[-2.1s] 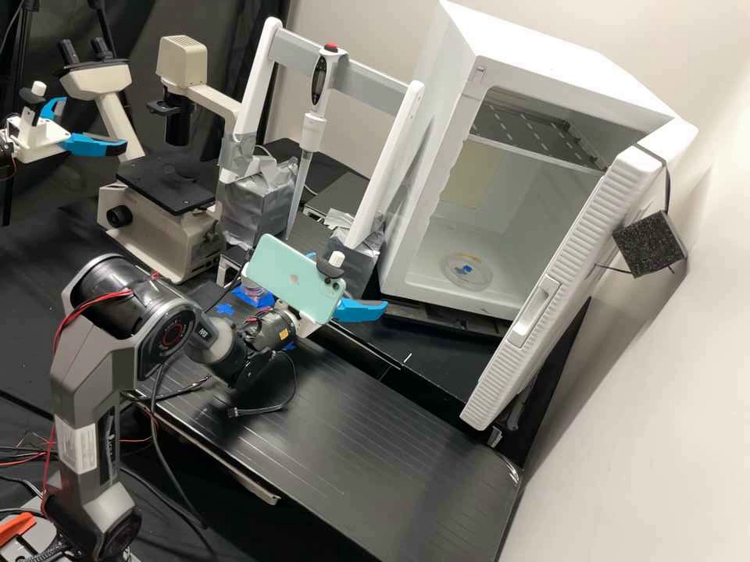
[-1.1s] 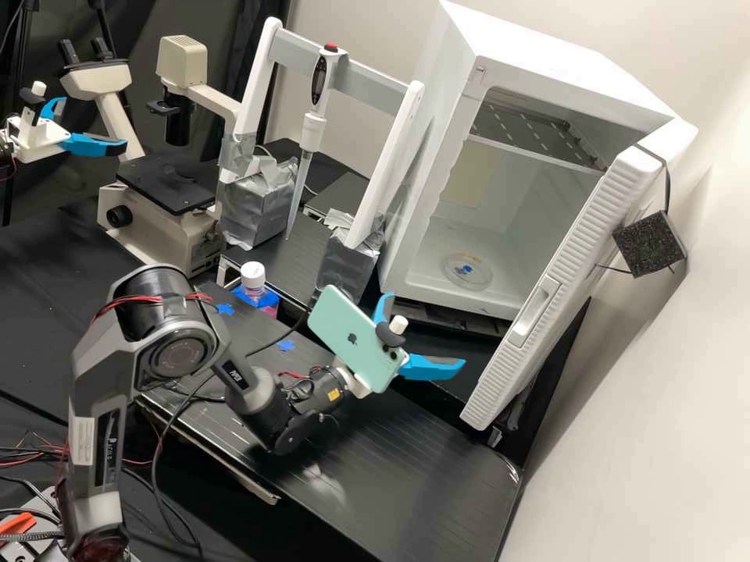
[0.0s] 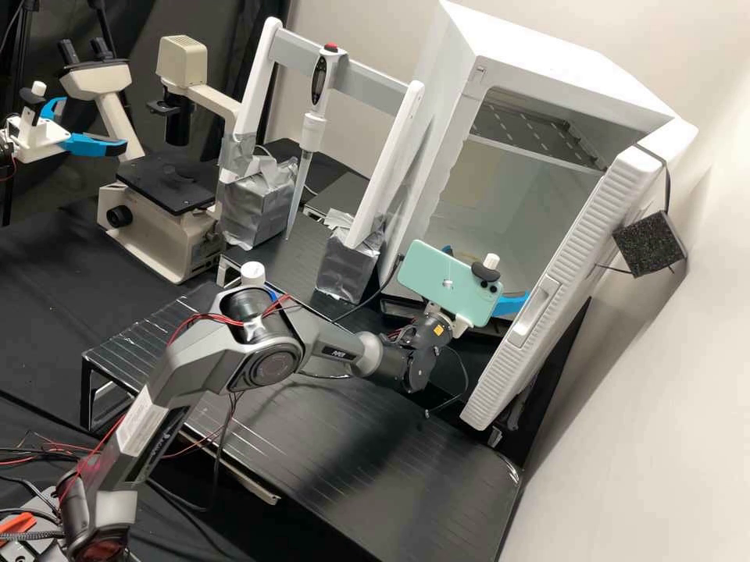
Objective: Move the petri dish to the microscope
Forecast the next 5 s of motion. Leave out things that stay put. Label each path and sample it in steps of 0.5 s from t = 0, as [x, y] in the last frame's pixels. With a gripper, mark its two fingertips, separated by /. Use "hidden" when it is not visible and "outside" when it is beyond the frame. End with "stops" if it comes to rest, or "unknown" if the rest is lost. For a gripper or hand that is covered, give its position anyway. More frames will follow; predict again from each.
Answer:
robot's right gripper: [529, 295]/[450, 248] [516, 263]/[436, 226] [505, 288]/[429, 251] [510, 285]/[434, 249] [497, 272]/[453, 253] [498, 273]/[453, 254] [500, 273]/[455, 254] [500, 273]/[455, 254] [508, 288]/[463, 267] [505, 302]/[460, 277] [487, 311]/[439, 282]

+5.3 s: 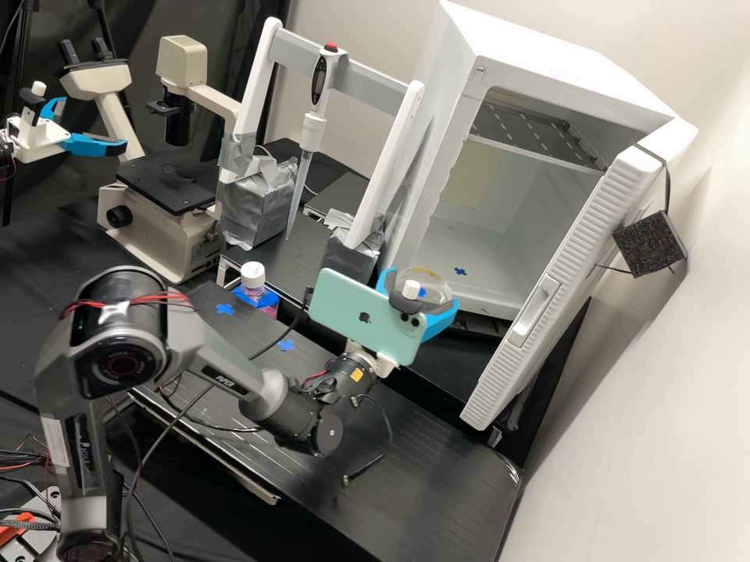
clear petri dish: [420, 290] [332, 264] [242, 234] [179, 199] [157, 173] hidden hidden hidden hidden hidden hidden
robot's right gripper: [449, 301]/[397, 274] [374, 279]/[318, 262] [272, 227]/[209, 223] [204, 187]/[137, 188] [203, 166]/[141, 162] [180, 157]/[121, 154] [187, 164]/[133, 158] [191, 166]/[140, 158] [195, 161]/[145, 156] stops

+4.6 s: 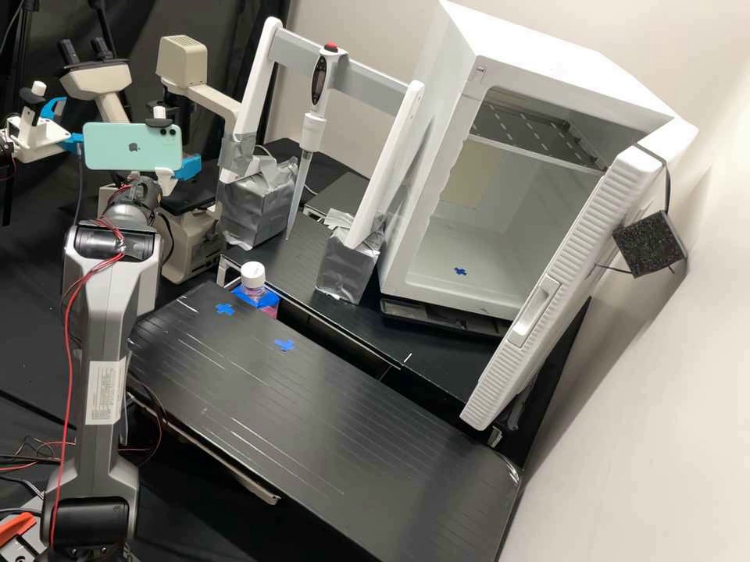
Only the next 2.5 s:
robot's right gripper: [195, 154]/[146, 149] [194, 157]/[145, 154] [211, 162]/[128, 158] [212, 168]/[127, 159] [208, 164]/[114, 148] [259, 173]/[156, 148]

